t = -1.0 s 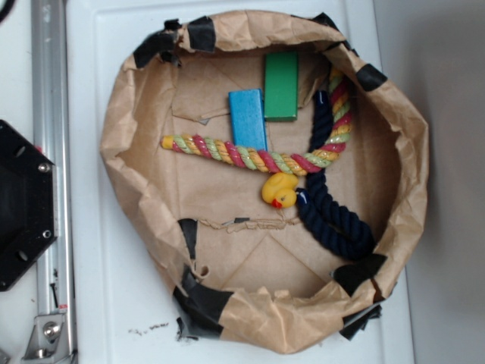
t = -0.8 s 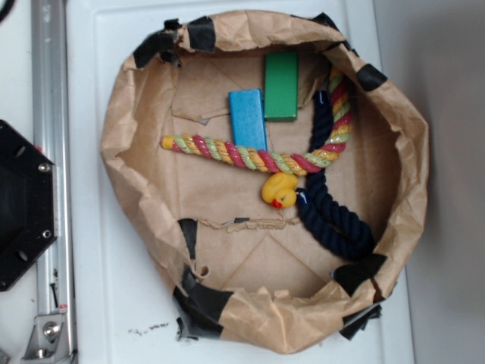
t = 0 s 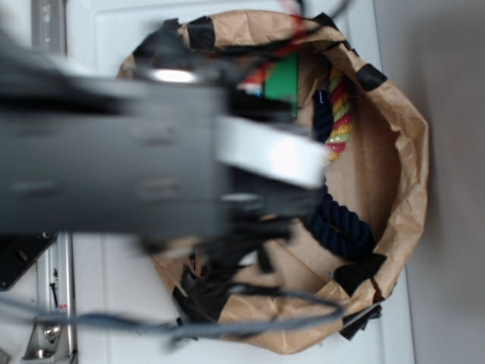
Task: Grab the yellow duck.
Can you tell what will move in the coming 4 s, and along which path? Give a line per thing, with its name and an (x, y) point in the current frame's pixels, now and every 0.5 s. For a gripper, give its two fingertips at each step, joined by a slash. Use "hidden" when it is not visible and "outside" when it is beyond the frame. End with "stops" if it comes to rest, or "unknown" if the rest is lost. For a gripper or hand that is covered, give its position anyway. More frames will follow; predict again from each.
black robot gripper: (265, 125)/(258, 212) (309, 134)/(298, 200) (322, 216)/(292, 273) (303, 165)/(289, 237) (295, 158)/(278, 227) (292, 159)/(273, 219) (292, 166)/(274, 212) (291, 170)/(273, 205) (284, 167)/(269, 201)

